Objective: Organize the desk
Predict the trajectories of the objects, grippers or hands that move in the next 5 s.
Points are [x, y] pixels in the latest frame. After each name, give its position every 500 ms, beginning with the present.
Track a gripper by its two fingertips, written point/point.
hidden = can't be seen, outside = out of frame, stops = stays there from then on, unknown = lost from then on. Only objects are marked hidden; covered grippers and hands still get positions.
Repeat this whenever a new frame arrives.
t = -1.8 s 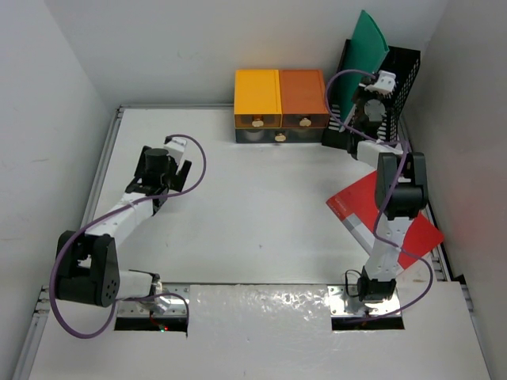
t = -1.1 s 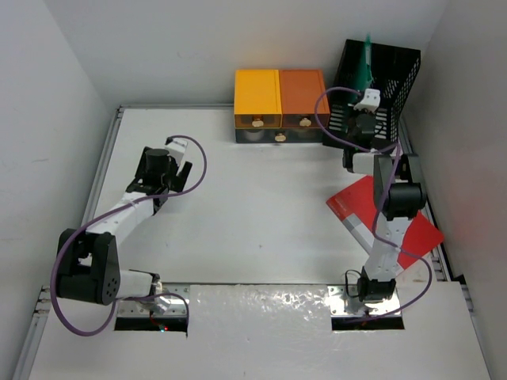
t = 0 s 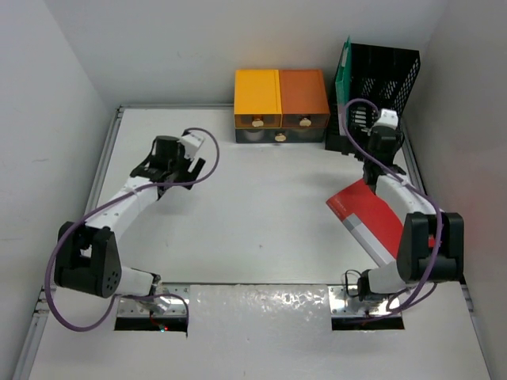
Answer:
red folder: [384, 222] [384, 222] [384, 221] [375, 214] [350, 192] [340, 188] stops
robot's left gripper: [171, 164]/[193, 177] [250, 167]/[262, 188] [252, 171]/[264, 192] [269, 172]/[281, 191] [291, 186]/[301, 200] [290, 183]/[301, 192] [290, 193]/[293, 195] [290, 197]/[291, 197] [291, 195]/[291, 195] [290, 192]/[291, 192] [289, 190]/[289, 191]
robot's right gripper: [351, 142]/[379, 148] [392, 215]/[410, 237] [406, 236]/[416, 264] [403, 224]/[415, 250] [373, 196]/[392, 211] [359, 194]/[380, 206] [357, 193]/[377, 205] [354, 201]/[380, 208] [344, 192]/[373, 187] [298, 227]/[309, 202] [307, 218]/[315, 197]

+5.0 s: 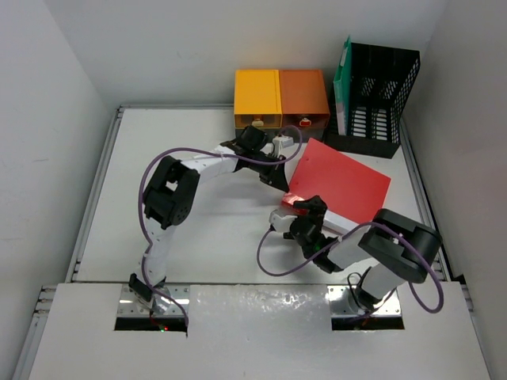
red folder: [337, 190] [332, 185] [326, 186] [317, 156] [358, 104] [387, 71] [391, 68] [390, 59] [383, 65] [376, 73] [374, 75]
robot's left gripper: [289, 191]/[289, 191] [289, 188]/[289, 189] [273, 174]/[285, 187] [209, 104]/[237, 124] [175, 128]/[205, 144] [172, 140]/[200, 155] [172, 145]/[199, 160] [172, 147]/[199, 163] [172, 147]/[198, 163] [174, 151]/[199, 167] [175, 154]/[199, 169]
robot's right gripper: [309, 217]/[316, 197] [322, 208]/[325, 202] [319, 202]/[320, 200] [325, 172]/[328, 170] [360, 114]/[365, 113] [405, 72]/[410, 71] [392, 66]/[395, 66] [392, 59]/[396, 60] [382, 73]/[386, 73] [375, 79]/[379, 79] [368, 87]/[372, 87]

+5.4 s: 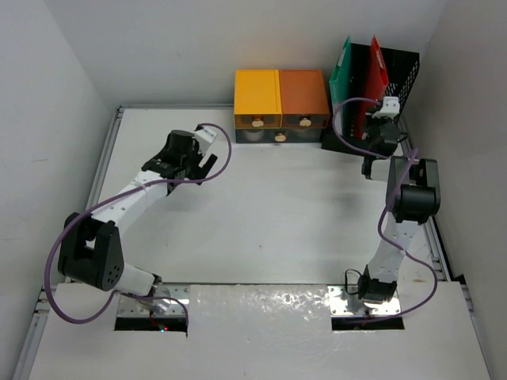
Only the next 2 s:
robot's left gripper: [175, 155]/[200, 171] [175, 155]/[200, 171] [158, 156]/[185, 167] [155, 184]/[181, 196] [155, 182]/[181, 193]
robot's right gripper: [370, 108]/[373, 108] [370, 103]/[399, 106] [362, 151]/[385, 163] [356, 190]/[377, 205] [361, 190]/[382, 207]

